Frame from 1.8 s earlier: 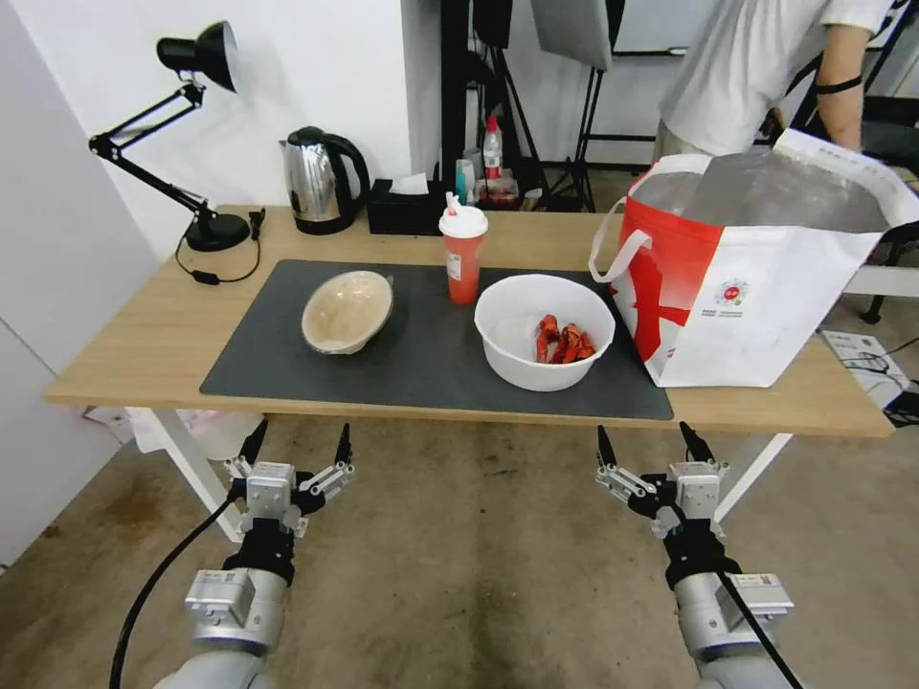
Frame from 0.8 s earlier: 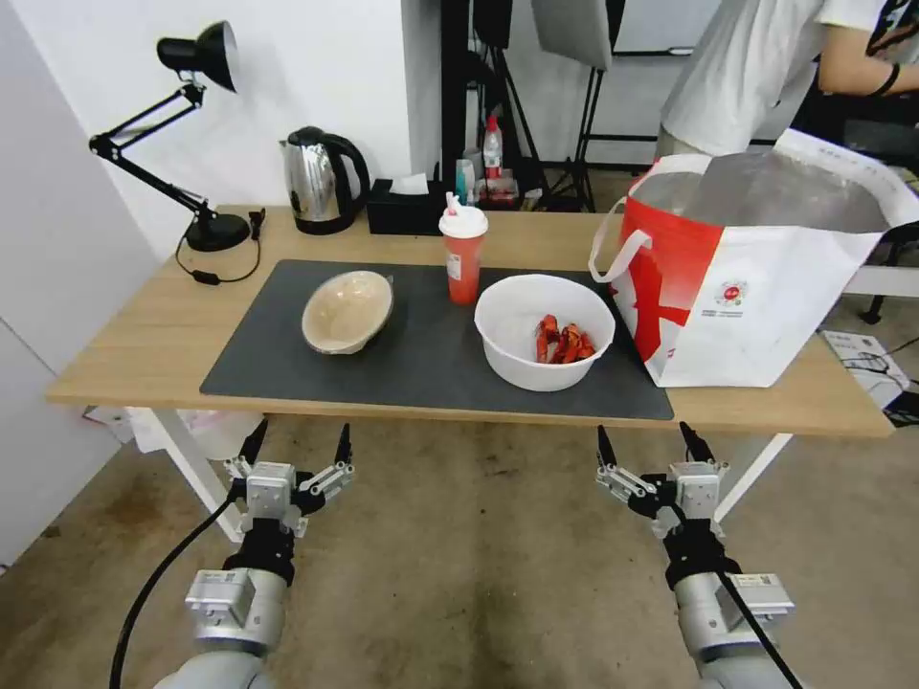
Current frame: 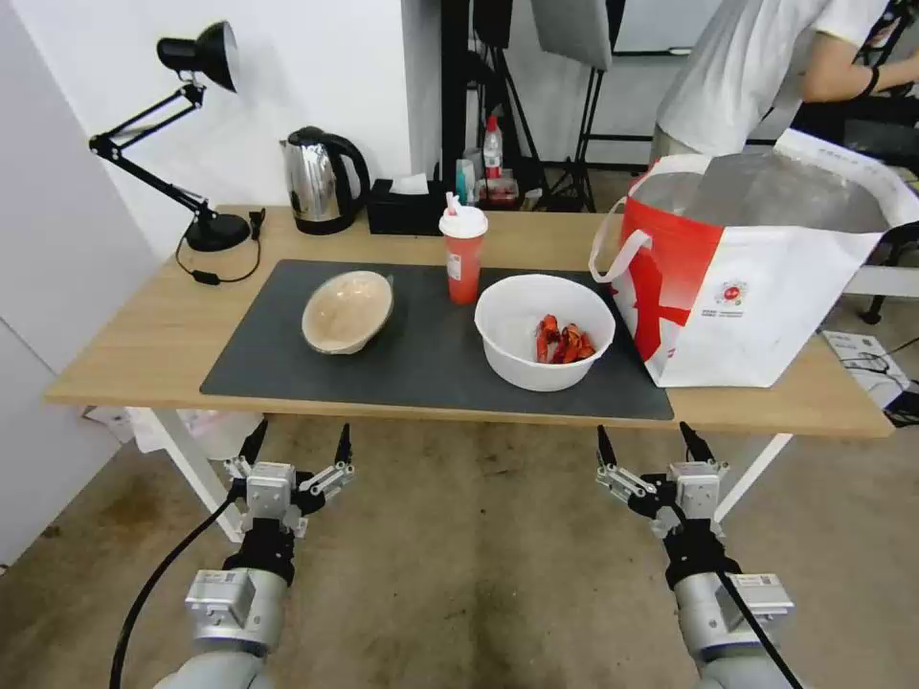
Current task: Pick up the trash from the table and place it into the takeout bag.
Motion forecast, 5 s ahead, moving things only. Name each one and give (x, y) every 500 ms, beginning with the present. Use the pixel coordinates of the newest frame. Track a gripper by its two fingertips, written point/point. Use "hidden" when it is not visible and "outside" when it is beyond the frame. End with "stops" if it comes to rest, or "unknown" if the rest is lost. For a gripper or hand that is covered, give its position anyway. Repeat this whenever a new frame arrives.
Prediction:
robot's left gripper: (269, 424)/(346, 427) (269, 424)/(346, 427) (263, 400)/(341, 402) (253, 360)/(335, 358) (268, 334)/(347, 331) (268, 330)/(351, 330) (256, 322)/(344, 322) (255, 324)/(342, 325) (257, 325)/(344, 326) (257, 330)/(345, 330) (250, 333)/(337, 332)
robot's right gripper: (679, 423)/(600, 427) (679, 423)/(600, 427) (681, 405)/(601, 408) (674, 366)/(591, 369) (642, 327)/(560, 334) (647, 320)/(562, 328) (650, 318)/(564, 327) (605, 298)/(524, 316) (568, 291)/(497, 316) (541, 289)/(479, 316) (518, 298)/(462, 325)

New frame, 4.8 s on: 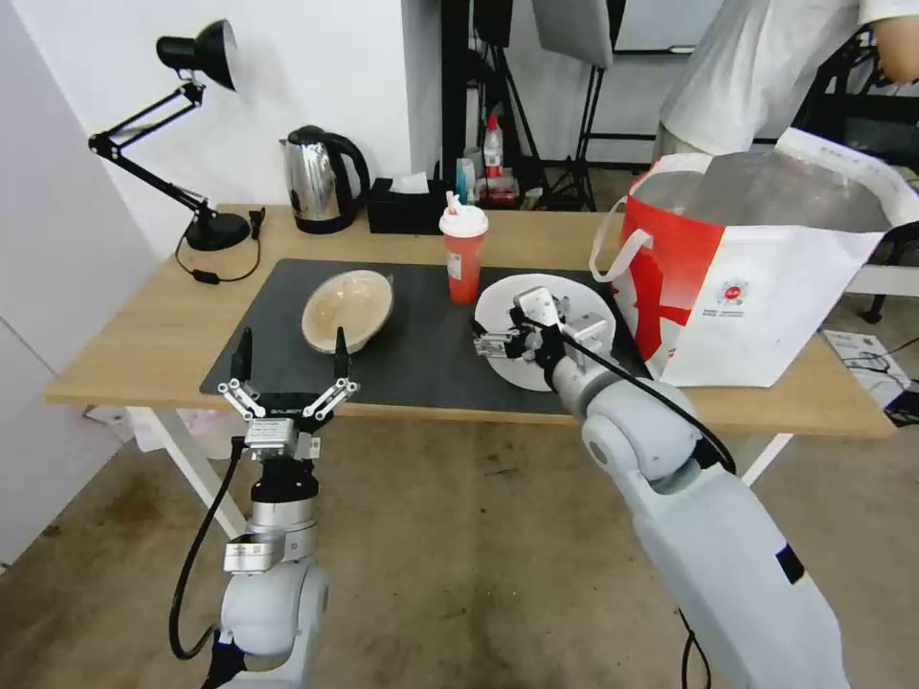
white plastic bowl with crayfish shells: (544, 332) (544, 332) (544, 332) (544, 332) (545, 316) (546, 300) (551, 297) (555, 293) (559, 275) (565, 251) (573, 217)
robot's right gripper: (530, 292)/(472, 318) (510, 302)/(455, 327) (508, 305)/(455, 330) (509, 308)/(458, 332) (499, 319)/(474, 331) (490, 324)/(488, 325) (489, 319)/(489, 319) (491, 308)/(490, 308) (493, 295)/(493, 295) (495, 276)/(495, 276) (501, 241)/(500, 241)

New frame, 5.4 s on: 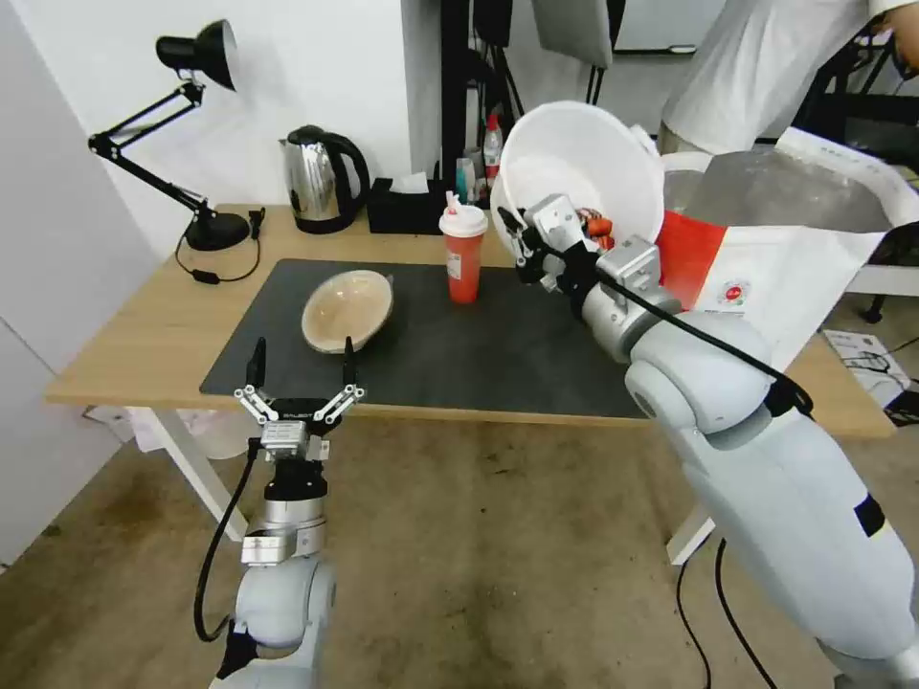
white plastic bowl with crayfish shells: (577, 184) (607, 129) (652, 85) (707, 72) (738, 89) (764, 103) (771, 121) (764, 139) (765, 148) hidden hidden
robot's right gripper: (502, 211)/(501, 211) (523, 157)/(523, 157) (570, 109)/(569, 109) (613, 88)/(613, 88) (648, 92)/(648, 92) (683, 109)/(683, 109) (694, 122)/(694, 122) (686, 137)/(686, 137) (698, 154)/(687, 157) (742, 165)/(688, 179) (763, 153)/(682, 176)

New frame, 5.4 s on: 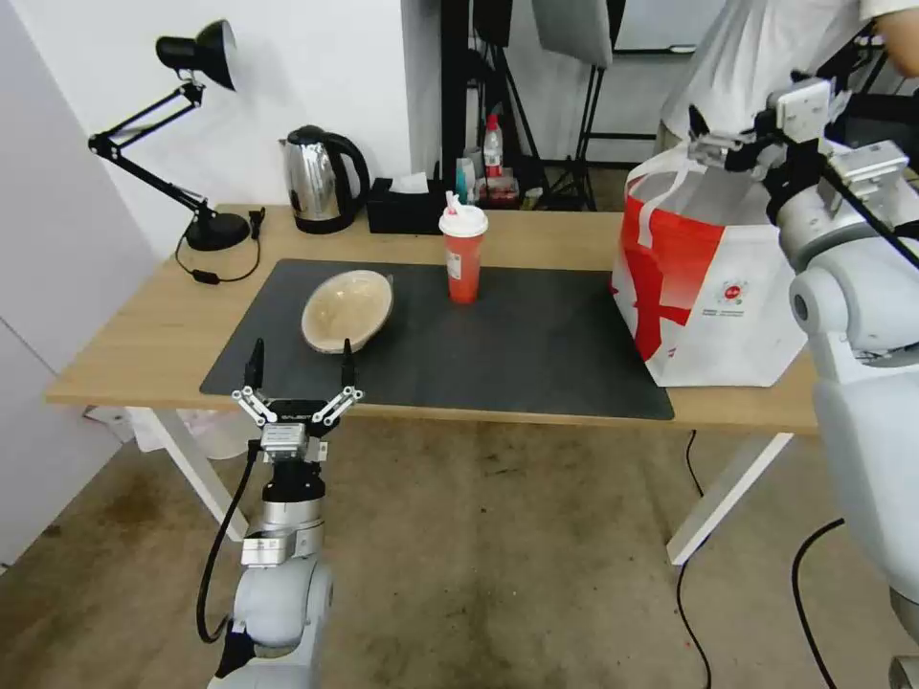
robot's left gripper: (264, 341)/(346, 342) (262, 340)/(345, 341) (256, 343)/(340, 343) (249, 351)/(334, 349) (248, 351)/(333, 349) (250, 351)/(336, 350) (252, 353)/(338, 352) (244, 358)/(333, 357) (242, 361)/(331, 359) (237, 360)/(326, 358) (233, 359)/(322, 357)
robot's right gripper: (791, 75)/(693, 108) (697, 98)/(601, 141) (657, 229)/(566, 249) (646, 323)/(559, 337) (639, 353)/(554, 366) (640, 351)/(556, 364) (606, 330)/(528, 348) (542, 317)/(477, 333) (514, 266)/(455, 282) (502, 242)/(446, 258) (499, 226)/(445, 243)

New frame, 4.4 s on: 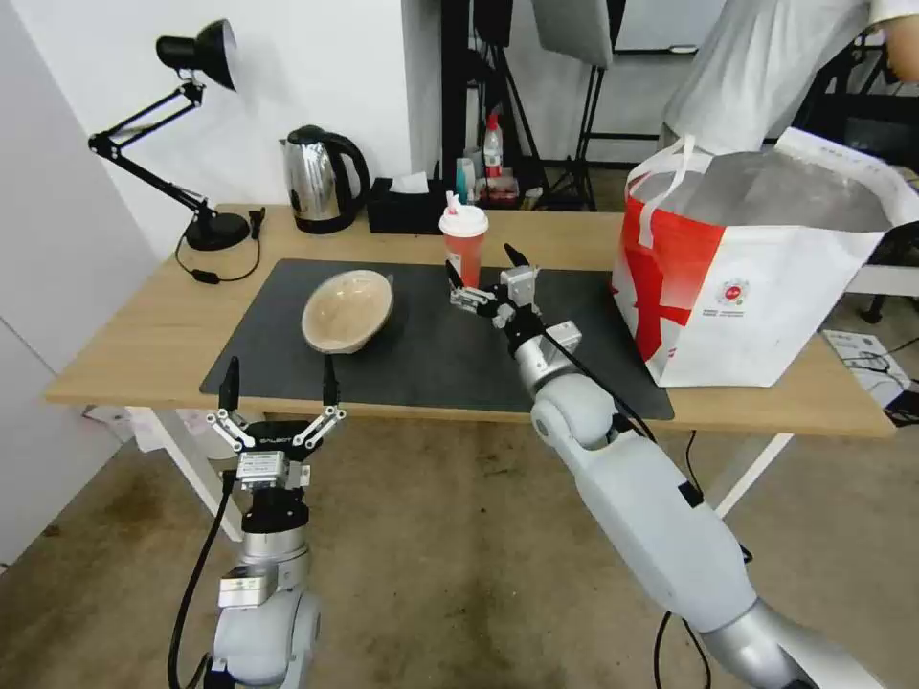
robot's right gripper: (504, 247)/(448, 263) (500, 227)/(444, 243) (502, 227)/(448, 243) (502, 230)/(450, 245) (500, 235)/(449, 250) (493, 239)/(443, 254) (489, 238)/(439, 253) stops

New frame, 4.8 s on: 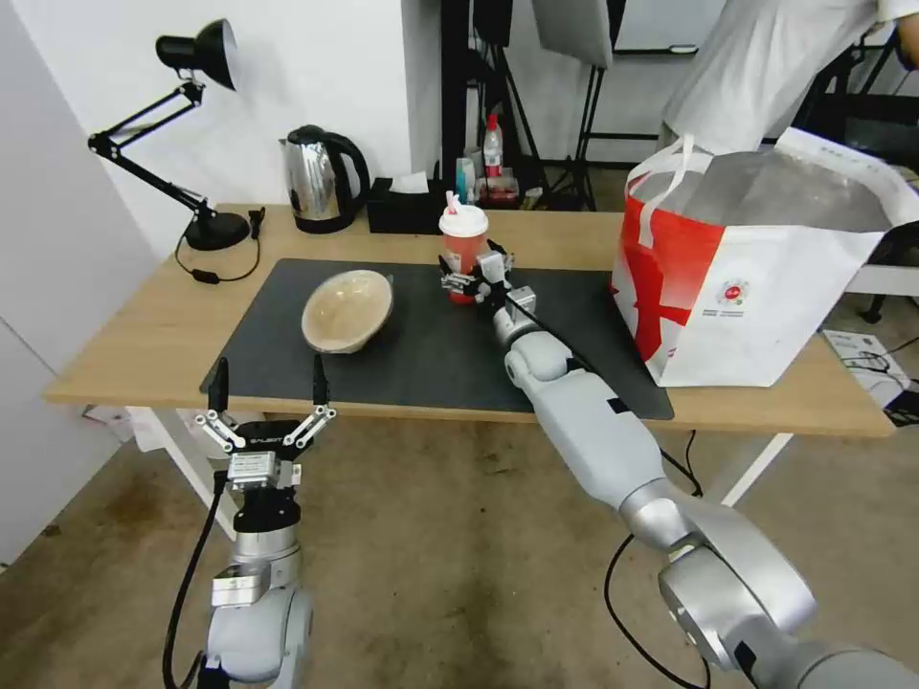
red drink cup with white lid: (462, 251) (462, 251) (462, 251) (464, 251) (468, 248) (471, 214) (473, 179) (491, 124) (564, 67) (638, 57) (702, 66)
robot's right gripper: (487, 241)/(440, 256) (484, 241)/(438, 256) (482, 240)/(436, 256) (471, 245)/(443, 255) (465, 249)/(455, 252) (462, 242)/(459, 244) (465, 204)/(462, 206) (475, 135)/(471, 136) (535, 51)/(531, 52) (623, 67)/(618, 69) (715, 61)/(709, 62)

